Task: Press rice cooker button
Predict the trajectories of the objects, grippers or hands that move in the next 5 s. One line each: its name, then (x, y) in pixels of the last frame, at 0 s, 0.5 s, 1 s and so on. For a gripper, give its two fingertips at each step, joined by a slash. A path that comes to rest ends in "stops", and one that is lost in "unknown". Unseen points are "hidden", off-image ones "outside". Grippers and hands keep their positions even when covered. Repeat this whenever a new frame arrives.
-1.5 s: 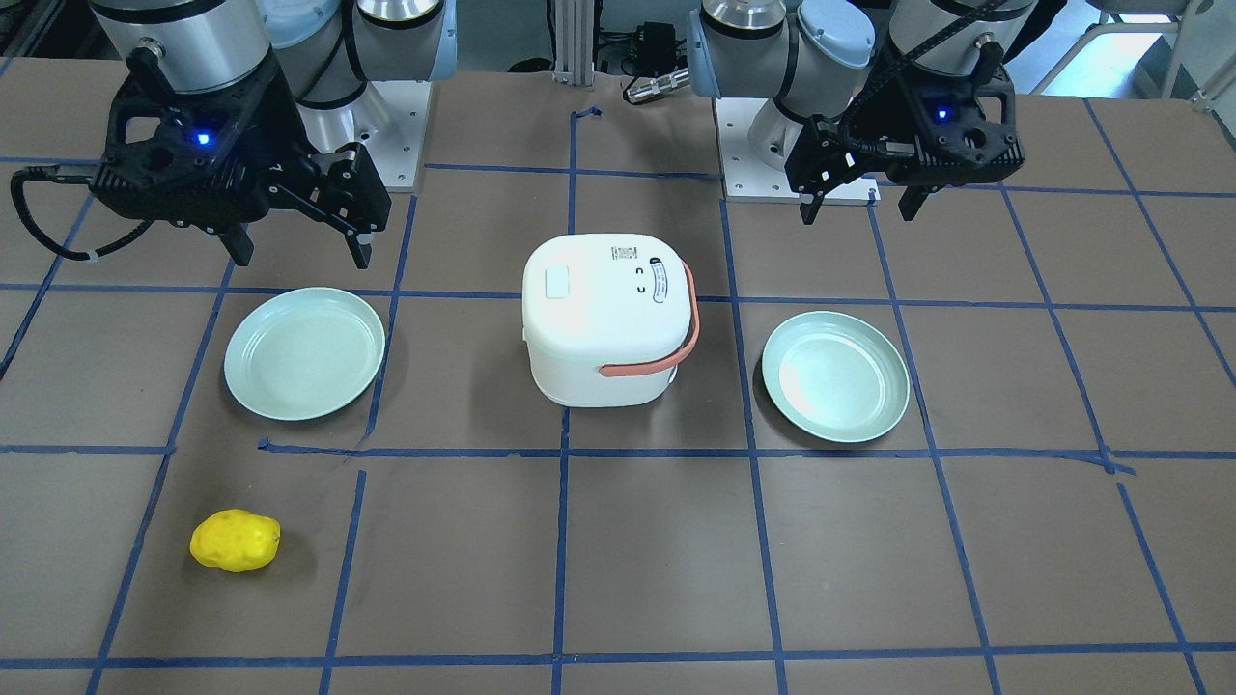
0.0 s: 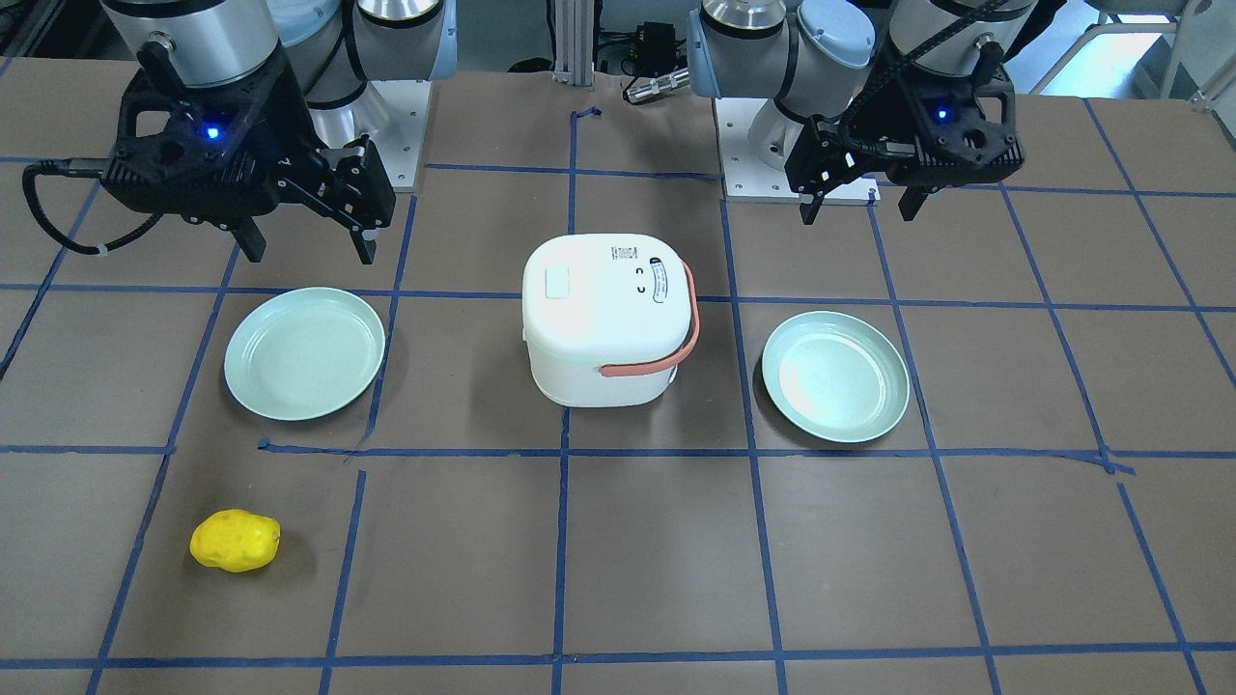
white rice cooker lid: (606, 291) (606, 291) (606, 291) (606, 291) (606, 291) (606, 291) (606, 291) (606, 291) (609, 287) (617, 274) (631, 263)
robot's right gripper: (366, 258)/(262, 254) (368, 264)/(348, 263) (454, 254)/(453, 254) (524, 269)/(524, 269) (545, 276)/(544, 276) (553, 285)/(553, 285) (548, 287)/(548, 287) (549, 288)/(549, 288) (548, 288)/(548, 288) (541, 291)/(515, 289) (497, 280)/(406, 274)

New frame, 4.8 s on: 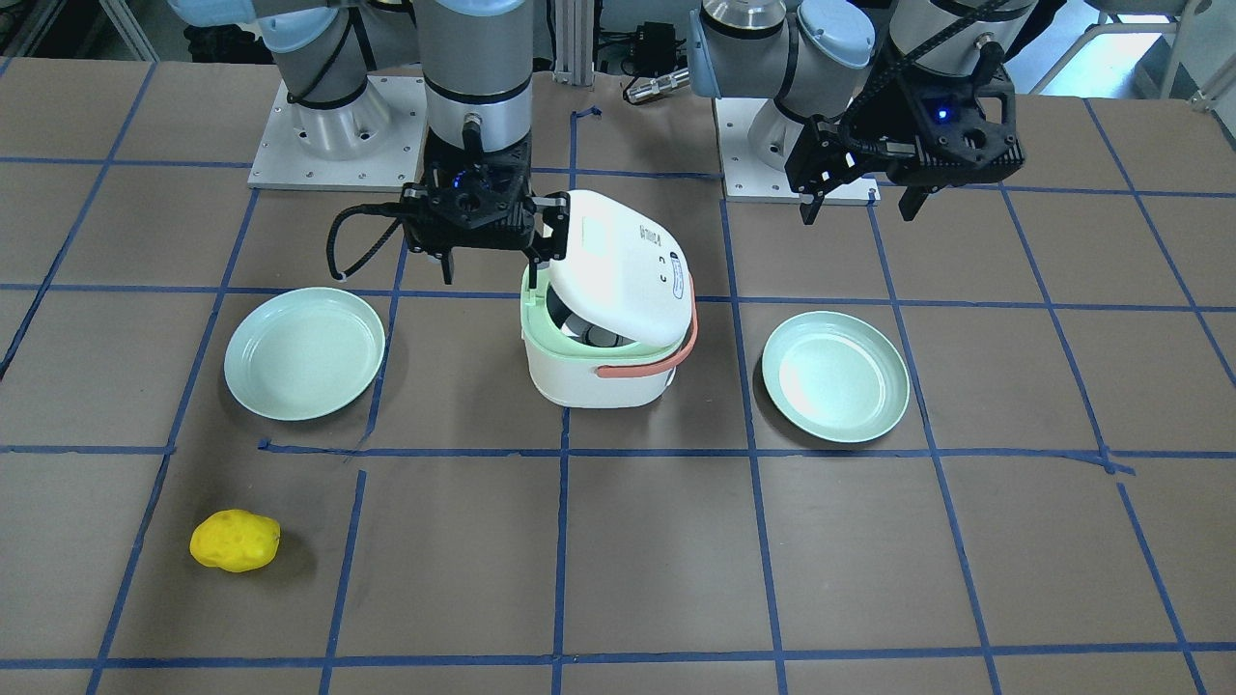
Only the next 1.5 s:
white rice cooker lid: (622, 266) (646, 257) (671, 248) (689, 241)
robot's right gripper: (523, 286)/(455, 282) (447, 282)/(347, 274) (359, 281)/(249, 275) (338, 279)/(227, 271)

